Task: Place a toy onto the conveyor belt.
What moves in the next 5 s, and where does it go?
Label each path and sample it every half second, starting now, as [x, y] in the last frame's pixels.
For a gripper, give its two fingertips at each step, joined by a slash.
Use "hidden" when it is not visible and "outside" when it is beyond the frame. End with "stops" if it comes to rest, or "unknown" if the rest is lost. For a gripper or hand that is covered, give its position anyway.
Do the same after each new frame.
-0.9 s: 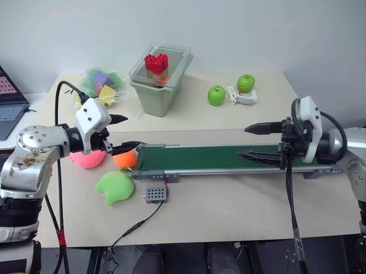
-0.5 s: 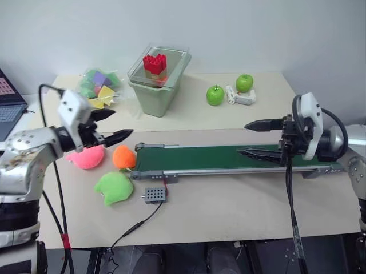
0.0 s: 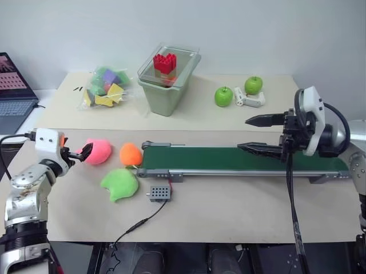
pink plush toy: [95, 152] [91, 153] [90, 153] [88, 154] [86, 151] [115, 131] [144, 110] [163, 131] [163, 148] [182, 153] [210, 155]
left gripper: [68, 138]/[93, 143] [69, 147]/[67, 163] [73, 148]/[72, 161] [77, 150]/[76, 159] [77, 148]/[78, 156] [105, 126]/[112, 134] [134, 103]/[146, 112] [162, 127]/[162, 140] [161, 147]/[159, 158] [150, 146]/[151, 162] [130, 147]/[138, 166]
right gripper: [245, 122]/[237, 146] [248, 120]/[239, 144] [253, 119]/[244, 143] [258, 117]/[248, 141] [262, 115]/[252, 139] [261, 116]/[250, 140] [259, 116]/[248, 140] [261, 118]/[248, 141] [261, 117]/[248, 141] [261, 116]/[248, 140] [263, 122]/[252, 145]

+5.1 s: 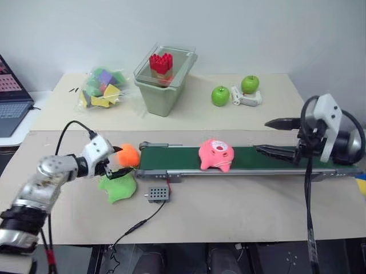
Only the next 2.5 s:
pink plush toy: [216, 155] [245, 153] [276, 152] [306, 152] [335, 152] hidden
left gripper: [123, 149]/[134, 168] [136, 127]/[146, 150] [137, 117]/[147, 138] [144, 110]/[154, 132] [151, 102]/[161, 126] [156, 95]/[166, 119]
right gripper: [264, 124]/[253, 147] [269, 125]/[256, 147] [269, 122]/[255, 145] [270, 120]/[256, 142] [271, 117]/[256, 140] [272, 116]/[257, 139]

